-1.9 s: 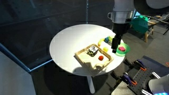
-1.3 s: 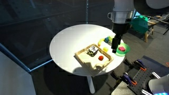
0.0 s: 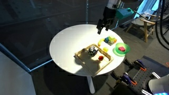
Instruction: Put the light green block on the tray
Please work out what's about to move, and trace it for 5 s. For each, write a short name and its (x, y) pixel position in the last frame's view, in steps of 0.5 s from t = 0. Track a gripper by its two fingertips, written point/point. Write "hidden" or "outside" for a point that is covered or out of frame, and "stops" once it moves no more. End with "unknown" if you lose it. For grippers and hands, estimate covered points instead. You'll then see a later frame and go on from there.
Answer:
gripper: (107, 31)/(99, 34) (109, 27)/(101, 28) (113, 25)/(104, 25) (114, 27)/(106, 27) (115, 31)/(107, 31) (115, 31)/(107, 31) (115, 31)/(107, 32) (117, 33)/(109, 33) (118, 32)/(111, 33) (117, 33)/(111, 35) (115, 35)/(109, 36)

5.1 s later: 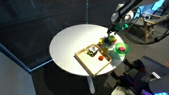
light green block: (112, 38) (112, 38) (112, 38) (111, 38) (108, 38) (105, 38) (103, 40) (102, 42) (102, 44) (101, 45) (101, 45)
gripper: (115, 35)/(109, 36) (114, 36)/(109, 37) (113, 37)/(109, 38) (112, 38)/(109, 38) (110, 36)/(106, 37) (106, 37)/(103, 37) (104, 39)/(101, 40) (103, 41)/(100, 42) (103, 43)/(100, 44) stops

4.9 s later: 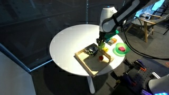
light green block: (101, 45) (101, 46) (99, 48) (96, 51) (94, 53) (93, 54) (92, 56) (91, 57) (90, 59) stops
gripper: (103, 44)/(100, 46) (103, 44)/(99, 46) (100, 46)/(97, 48) (97, 50)/(94, 52) (95, 51)/(92, 54) (94, 53)/(91, 56) (93, 54)/(91, 57) (92, 54)/(89, 57) (93, 53)/(88, 58) (93, 51)/(88, 56) (93, 48)/(88, 53)

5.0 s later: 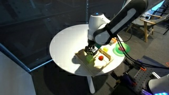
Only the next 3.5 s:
gripper: (93, 48)/(88, 53) (96, 47)/(90, 52) (99, 47)/(93, 52) (103, 46)/(97, 52) (105, 43)/(99, 48) (107, 41)/(100, 46) (110, 39)/(103, 45) (113, 37)/(106, 43)

